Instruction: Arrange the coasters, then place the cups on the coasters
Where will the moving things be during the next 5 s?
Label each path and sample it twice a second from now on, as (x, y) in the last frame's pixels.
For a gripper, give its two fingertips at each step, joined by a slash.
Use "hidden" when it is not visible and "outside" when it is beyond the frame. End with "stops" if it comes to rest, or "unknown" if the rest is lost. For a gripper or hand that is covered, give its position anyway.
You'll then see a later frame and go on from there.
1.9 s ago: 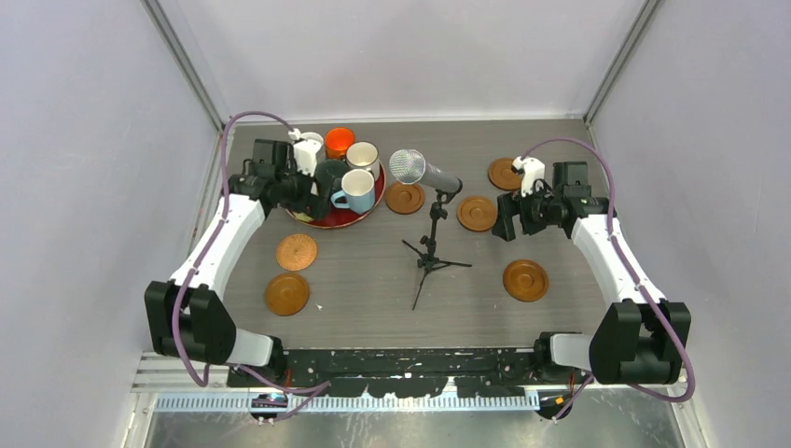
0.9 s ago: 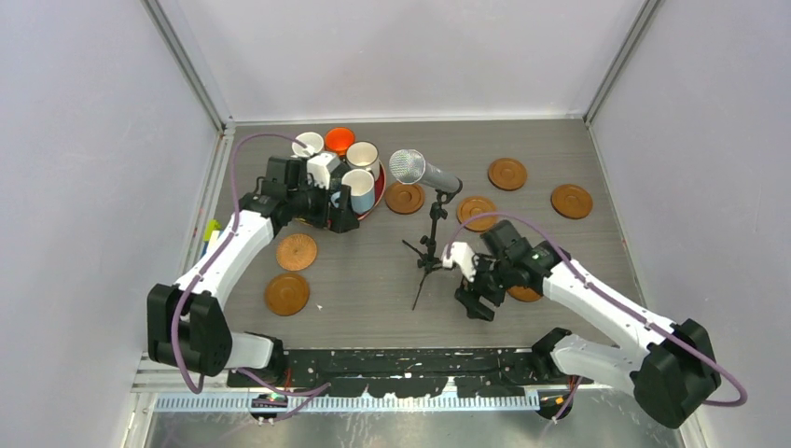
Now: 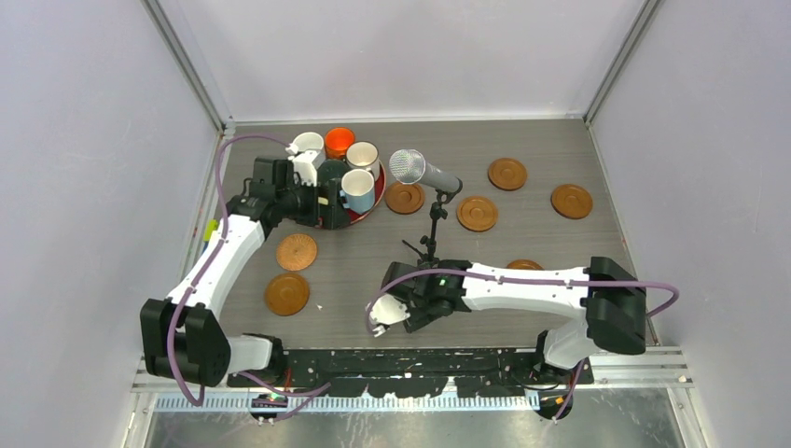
microphone on tripod stand: (431, 223) (431, 223) (445, 202) (465, 178) (479, 149) (482, 136) (476, 121) (469, 103) (466, 89) stops
brown wooden coaster: (507, 173) (507, 173) (507, 173) (507, 173) (507, 173) (507, 173) (508, 172) (513, 169) (520, 165) stops
brown wooden coaster: (477, 213) (477, 213) (477, 213) (477, 213) (483, 203) (486, 198) hidden hidden (484, 170) stops
robot's left gripper: (320, 213)/(349, 219) (316, 213)/(346, 218) (314, 210)/(344, 216) (313, 210)/(343, 216) (315, 212)/(345, 217) (316, 212)/(345, 218) (314, 210)/(343, 215) (313, 205)/(342, 210) (315, 202)/(343, 206) stops
robot's right gripper: (430, 302)/(419, 277) (430, 290)/(418, 274) (443, 269)/(432, 255) (460, 254)/(450, 240) (468, 231)/(460, 218) (463, 219)/(455, 206) (456, 204)/(449, 191) (450, 180)/(445, 168) (450, 159)/(446, 146) (445, 149)/(443, 135) (433, 160)/(433, 141)

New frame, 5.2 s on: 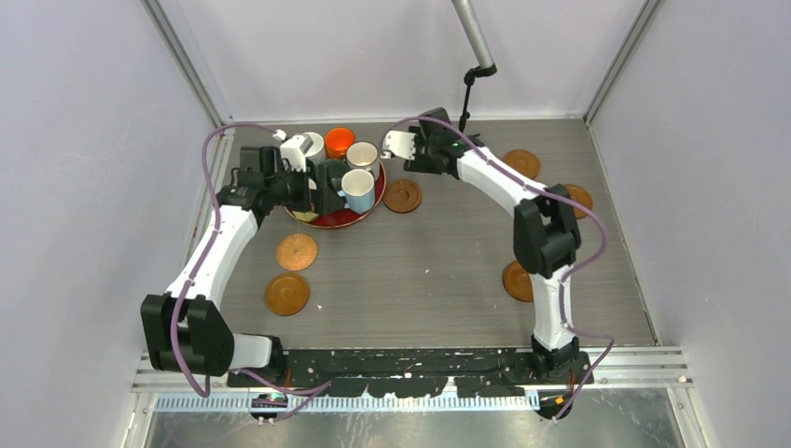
brown wooden coaster: (520, 165) (520, 165) (520, 165) (531, 160) (544, 155) (554, 151) stops
robot's right gripper: (431, 161)/(433, 140) (492, 189)/(507, 175) (523, 157)/(542, 154) (522, 167)/(540, 164) (541, 155)/(558, 151) (558, 147)/(575, 144) (553, 147)/(573, 145) (574, 186)/(593, 186) (571, 201)/(587, 200) (567, 197)/(580, 195) (563, 187)/(575, 186)

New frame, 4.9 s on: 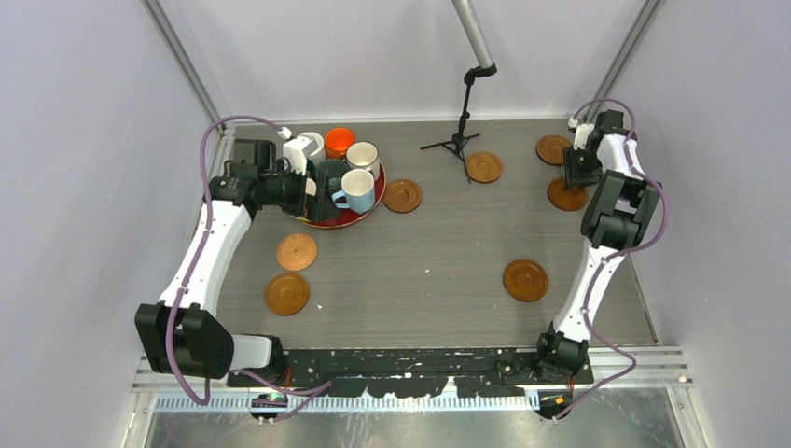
brown wooden coaster: (525, 280) (525, 280) (525, 280) (525, 280) (536, 265) (567, 243) stops
robot's right gripper: (564, 188)/(577, 187) (557, 191)/(575, 190) (535, 252)/(556, 245) (527, 274)/(548, 262) (540, 261)/(556, 255) (572, 240)/(589, 236) (580, 241)/(596, 236) (581, 224)/(599, 220) (518, 159)/(538, 155) (493, 166)/(514, 163) (482, 165)/(501, 161)

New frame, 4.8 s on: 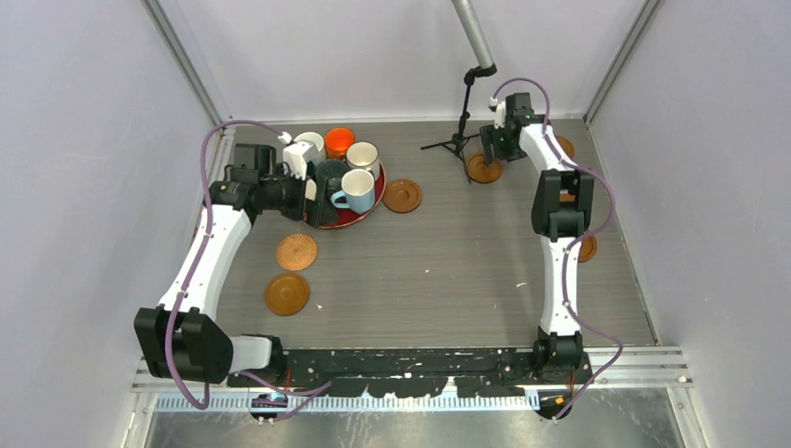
brown wooden coaster: (483, 167) (502, 163) (513, 159) (515, 157) (512, 156) (511, 154) (510, 152) (509, 151) (509, 151) (509, 151) hidden
robot's right gripper: (484, 164)/(505, 160) (496, 163)/(509, 160) (520, 157)/(533, 155) (517, 154)/(529, 152) (511, 150)/(523, 148) (503, 148)/(516, 146) (544, 150)/(564, 146) (534, 229)/(547, 224) (537, 241)/(549, 237) (535, 242)/(550, 237) (449, 181)/(464, 173)

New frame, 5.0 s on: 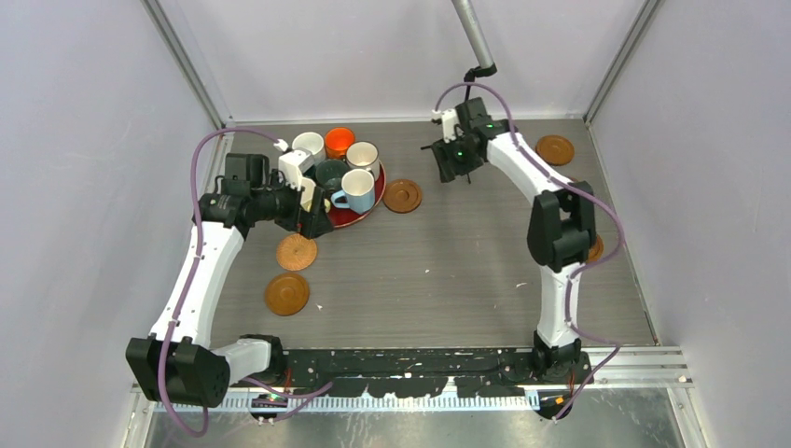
brown wooden coaster: (402, 196) (402, 196) (402, 196) (429, 206) (475, 213) (505, 208) (511, 202) (511, 198) stops
brown wooden coaster: (287, 293) (287, 293) (287, 293) (287, 293) (287, 293) (303, 288) (338, 278) (372, 269) (403, 260) stops
robot's left gripper: (305, 212)/(333, 226) (302, 214)/(331, 227) (274, 228)/(304, 240) (270, 263)/(290, 281) (278, 296)/(284, 313) (300, 295)/(302, 310) (378, 274)/(379, 287) (439, 238)/(443, 262) (330, 230)/(346, 254) (278, 250)/(300, 267) (272, 261)/(289, 276)
robot's right gripper: (444, 181)/(459, 173) (413, 193)/(430, 184) (403, 197)/(419, 187) (432, 207)/(443, 201) (486, 213)/(497, 209) (517, 206)/(528, 204) (520, 194)/(531, 192) (514, 194)/(530, 191) (507, 185)/(523, 182) (489, 198)/(503, 194) (425, 240)/(438, 229)

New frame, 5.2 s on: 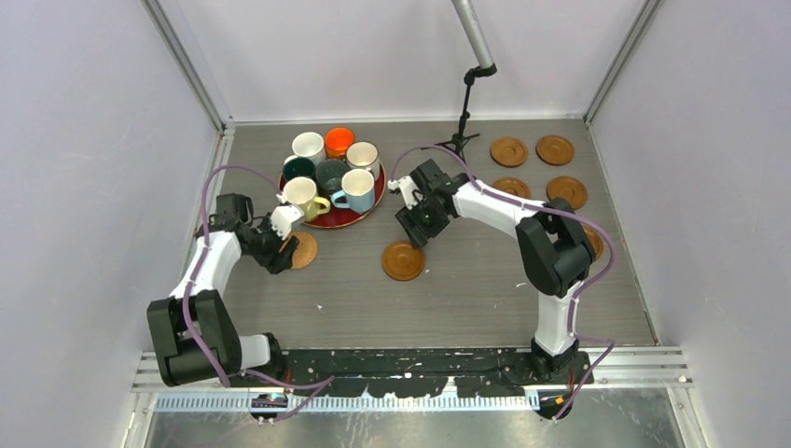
brown wooden coaster: (403, 260) (410, 258) (429, 254) (481, 247) (514, 248) (521, 249) (526, 250) (528, 250) (527, 251) (524, 250) (514, 248)
light orange wooden coaster: (297, 251) (302, 251) (316, 249) (364, 254) (416, 240) (436, 228) (448, 216) (452, 211) stops
robot's left gripper: (279, 250)/(291, 264) (296, 253)/(302, 263) (320, 259)/(321, 265) (365, 267)/(365, 273) (416, 252)/(415, 258) (445, 231)/(445, 236) (451, 224)/(451, 230) (449, 219)/(449, 225) (446, 208)/(445, 225) (441, 206)/(441, 230) (432, 204)/(436, 236)
robot's right gripper: (414, 247)/(426, 236) (409, 255)/(422, 242) (436, 252)/(448, 242) (492, 246)/(504, 239) (523, 248)/(536, 242) (533, 250)/(546, 245) (534, 251)/(547, 246) (531, 250)/(544, 246) (529, 249)/(542, 244) (526, 247)/(539, 242) (516, 243)/(529, 239)

